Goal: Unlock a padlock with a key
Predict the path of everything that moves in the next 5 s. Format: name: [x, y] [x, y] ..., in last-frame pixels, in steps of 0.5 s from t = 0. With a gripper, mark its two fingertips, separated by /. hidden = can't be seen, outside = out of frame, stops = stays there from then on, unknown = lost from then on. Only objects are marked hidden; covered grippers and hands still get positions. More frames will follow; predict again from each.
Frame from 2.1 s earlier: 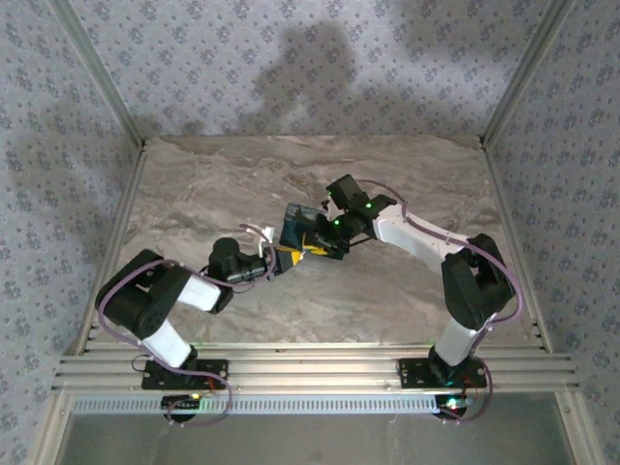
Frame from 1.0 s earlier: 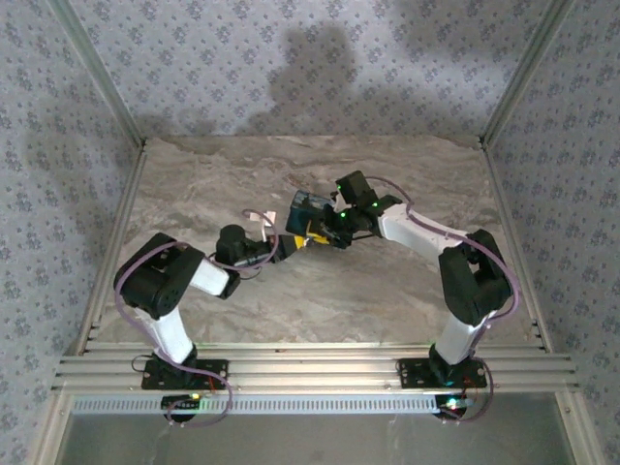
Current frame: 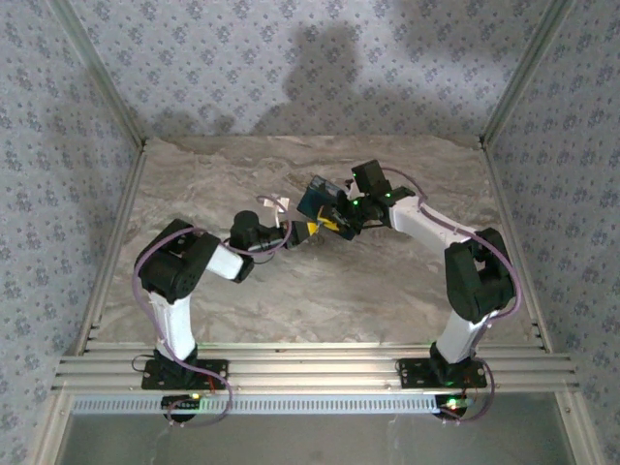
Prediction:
Starry Night tin box: [330, 207] [327, 211] [325, 214] [325, 228] [325, 227] [325, 227] [318, 224] [311, 224] [305, 224] [299, 222] [292, 222]
small blue padlock with key: [319, 231] [320, 233] [320, 237] [315, 256] [314, 257] [314, 256] [312, 255] [308, 254] [305, 252] [295, 252] [288, 251]
robot's left gripper: [317, 225]/[317, 225] [318, 227]/[318, 227] [317, 232]/[317, 232] [312, 251]/[312, 251] [311, 255]/[311, 255] [311, 256]/[312, 256] [311, 257]/[312, 257] [309, 256]/[309, 256] [295, 254]/[303, 254] [289, 266]/[294, 260] [282, 259]/[286, 252]
robot's right gripper: [318, 217]/[321, 220] [318, 223]/[321, 225] [317, 228]/[321, 230] [310, 249]/[320, 254] [315, 258]/[329, 267] [314, 246]/[326, 257] [311, 247]/[322, 258] [309, 249]/[310, 250] [305, 250]/[305, 250] [297, 248]/[297, 248] [289, 248]/[289, 249]

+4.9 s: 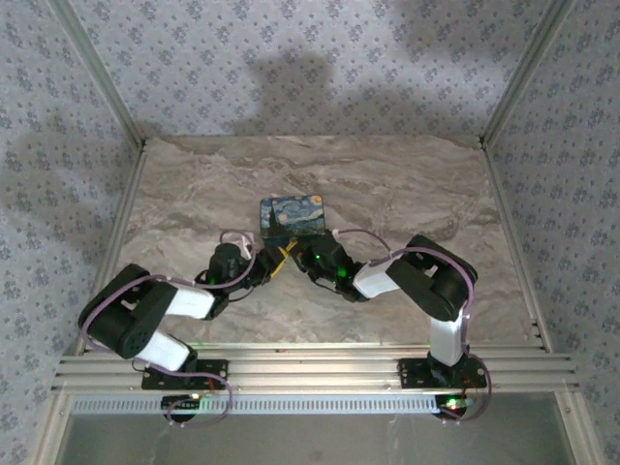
Starry Night tin box: [293, 222] [292, 222] [292, 222] [291, 221] [286, 223] [279, 228] [279, 228] [278, 229] [276, 230] stops
small blue padlock with key: [289, 251] [288, 251] [288, 251] [286, 250] [283, 252] [283, 257] [283, 256] [280, 257] [277, 259] [274, 259] [271, 257]
robot's left gripper: [284, 260]/[288, 253] [281, 262]/[285, 253] [284, 257]/[284, 257] [283, 255]/[283, 254] [282, 258]/[282, 258] [280, 263]/[280, 263] [277, 261]/[278, 261] [274, 264]/[274, 264] [271, 262]/[271, 262] [271, 261]/[271, 261] [268, 257]/[269, 256]
robot's right gripper: [289, 248]/[289, 248] [288, 249]/[288, 249] [288, 248]/[288, 248] [287, 247]/[287, 247] [284, 249]/[284, 249] [279, 257]/[290, 265] [284, 245]/[296, 256] [280, 248]/[293, 258] [276, 253]/[287, 262] [270, 247]/[279, 257] [268, 247]/[275, 257]

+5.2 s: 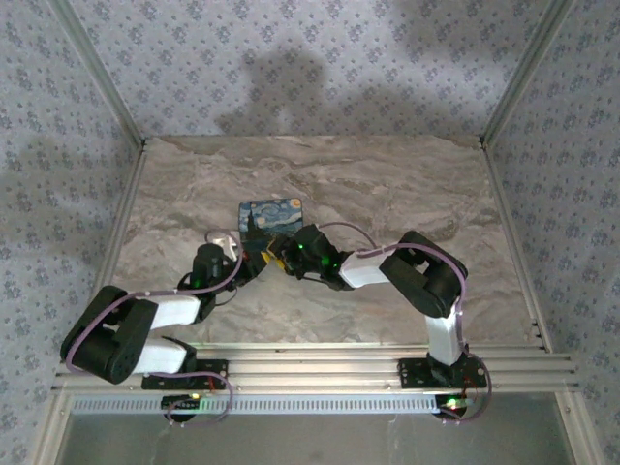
robot's left gripper: [269, 257]/[269, 257] [267, 259]/[267, 258] [265, 258]/[265, 258] [266, 258]/[266, 257] [264, 266]/[265, 266] [254, 262]/[263, 262] [251, 280]/[257, 272] [259, 275]/[262, 267] [262, 271]/[264, 267] [266, 267]/[266, 267] [264, 275]/[265, 275]
robot's right gripper: [268, 247]/[274, 255] [271, 250]/[271, 250] [270, 250]/[270, 250] [270, 250]/[270, 250] [267, 258]/[267, 258] [267, 263]/[267, 263] [268, 262]/[268, 262] [268, 263]/[268, 263] [267, 263]/[267, 263] [269, 261]/[269, 261] [267, 266]/[274, 275]

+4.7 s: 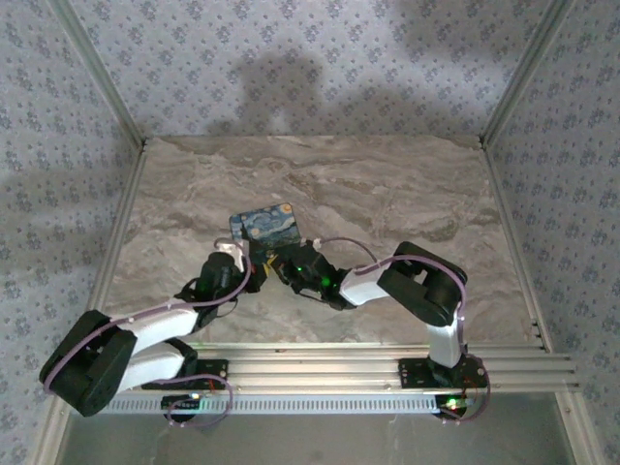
robot's left gripper: [267, 268]/[267, 268] [263, 275]/[264, 275] [261, 276]/[261, 276] [259, 267]/[259, 267] [263, 263]/[263, 263] [263, 262]/[263, 261] [264, 260]/[264, 260] [263, 260]/[263, 259] [266, 260]/[266, 260] [259, 259]/[264, 253] [260, 271]/[263, 266]
robot's right gripper: [270, 262]/[270, 262] [271, 264]/[279, 275] [277, 253]/[288, 265] [272, 257]/[283, 268] [270, 254]/[277, 265] [267, 248]/[272, 257] [267, 247]/[268, 250] [267, 247]/[267, 247] [263, 248]/[264, 250] stops

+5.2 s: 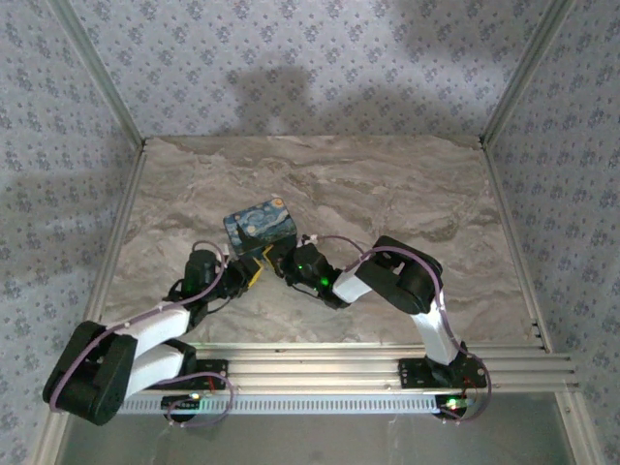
robot's left gripper: [260, 270]/[262, 264] [265, 267]/[267, 262] [267, 263]/[267, 263] [268, 261]/[268, 260] [271, 256]/[272, 256] [267, 261]/[267, 261] [258, 263]/[258, 263] [259, 264]/[259, 265] [262, 269]/[262, 269] stops
robot's right gripper: [265, 250]/[266, 252] [264, 250]/[265, 252] [265, 250]/[266, 252] [267, 249]/[268, 251] [270, 246]/[271, 248] [264, 250]/[267, 255] [257, 244]/[267, 259] [260, 247]/[273, 260] [258, 254]/[274, 263] [259, 254]/[272, 260] [262, 260]/[274, 265]

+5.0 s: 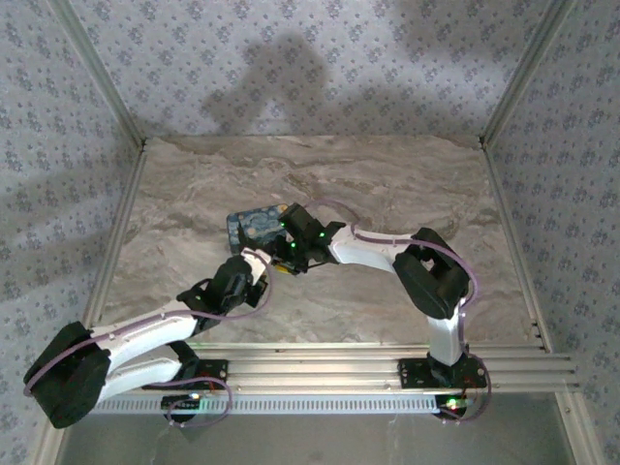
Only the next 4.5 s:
Starry Night tin box: [261, 234] [261, 234] [261, 236] [261, 237] [269, 241] [274, 244] stops
small blue padlock with key: hidden hidden hidden hidden [294, 265] [297, 264] [301, 261] [305, 259] stops
robot's left gripper: [263, 273]/[263, 273] [262, 272]/[262, 272] [269, 270]/[269, 270] [272, 271]/[272, 272] [258, 263]/[270, 267] [247, 264]/[260, 266] [246, 268]/[259, 269] [244, 270]/[258, 272] stops
robot's right gripper: [262, 260]/[274, 265] [258, 261]/[269, 266] [257, 259]/[270, 266] [266, 263]/[267, 264] [282, 266]/[284, 267] [294, 264]/[296, 265] [298, 251]/[301, 254] [298, 249]/[302, 252] [306, 247]/[308, 248] [307, 248]/[311, 251]

